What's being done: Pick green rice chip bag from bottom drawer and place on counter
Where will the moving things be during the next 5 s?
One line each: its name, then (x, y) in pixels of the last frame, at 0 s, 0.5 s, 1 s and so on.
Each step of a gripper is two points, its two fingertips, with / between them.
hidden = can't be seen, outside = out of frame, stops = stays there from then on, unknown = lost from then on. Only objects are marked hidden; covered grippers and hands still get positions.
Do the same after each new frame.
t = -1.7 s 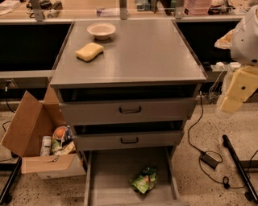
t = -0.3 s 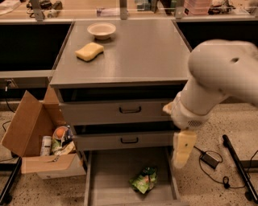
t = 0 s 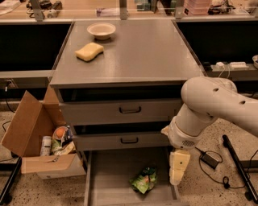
robot gripper: (161, 131)/(174, 183) (157, 134)/(171, 185) (152, 143)/(166, 192) (147, 155)/(162, 199) (146, 164)/(159, 204) (145, 167)/(158, 204) (145, 167)/(158, 204) (151, 164)/(164, 200) (152, 161)/(164, 194) (149, 159)/(161, 190) (147, 160)/(158, 190)

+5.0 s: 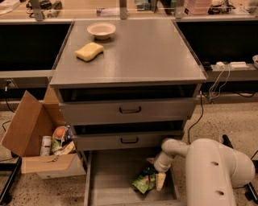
green rice chip bag: (144, 180) (144, 180) (144, 180) (144, 180) (144, 180) (145, 179) (147, 179) (147, 179) (147, 177) (145, 167) (144, 162)
robot gripper: (147, 160)/(158, 190) (146, 161)/(157, 191) (145, 164)/(156, 191) (146, 166)/(154, 189) (146, 167)/(152, 185) (147, 167)/(152, 181) (149, 167)/(154, 182) (151, 167)/(156, 183) (150, 165)/(156, 181) (148, 157)/(153, 173) (147, 152)/(153, 168)

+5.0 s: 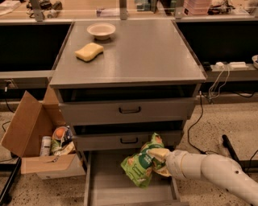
green rice chip bag: (144, 162) (145, 146) (147, 130) (148, 111) (151, 98) (150, 83) (149, 56) (146, 32) (141, 26) (139, 28) (138, 32)
robot gripper: (147, 152)/(153, 168) (148, 136)/(154, 152) (150, 120)/(156, 136) (152, 101)/(157, 118) (156, 89)/(161, 107) (155, 74)/(160, 92) (154, 45)/(159, 64) (151, 19)/(157, 39) (146, 13)/(153, 32) (142, 16)/(150, 33) (140, 20)/(148, 36)

